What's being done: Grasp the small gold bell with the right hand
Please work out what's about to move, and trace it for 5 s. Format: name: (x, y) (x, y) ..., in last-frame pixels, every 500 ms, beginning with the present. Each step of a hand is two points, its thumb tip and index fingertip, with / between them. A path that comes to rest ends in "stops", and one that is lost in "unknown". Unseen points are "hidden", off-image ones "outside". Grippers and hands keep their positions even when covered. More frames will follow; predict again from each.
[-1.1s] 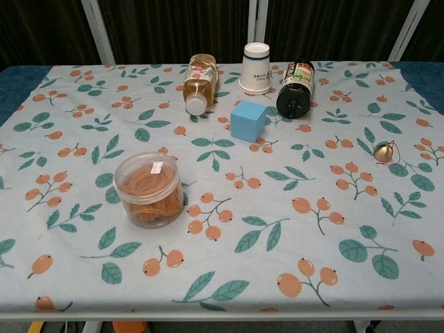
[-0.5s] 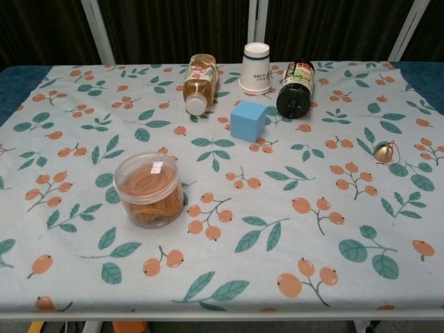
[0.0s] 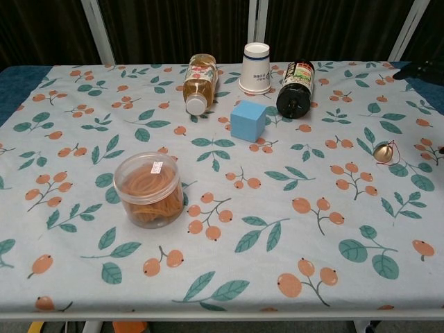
small gold bell with red string: (384, 153) (384, 153) (384, 153) (384, 153) (383, 153) (383, 152) (383, 152) (384, 146) (389, 134) (397, 126) (394, 129)
five-fingered robot hand: (440, 151)/(394, 77) (407, 148)/(367, 96) (395, 153)/(364, 118) (393, 153)/(373, 132) (393, 152)/(383, 140) (391, 150)/(385, 142) (390, 147)/(387, 142) (392, 140)/(390, 136) (398, 128)/(396, 124) (406, 120)/(404, 116) (404, 123)/(402, 118)

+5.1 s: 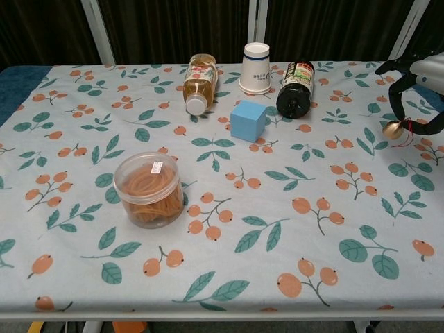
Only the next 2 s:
small gold bell with red string: (393, 130) (372, 143) (363, 151) stops
five-fingered robot hand: (403, 124)/(401, 119) (381, 136)/(378, 132) (371, 145)/(368, 140) (374, 145)/(370, 141) outside

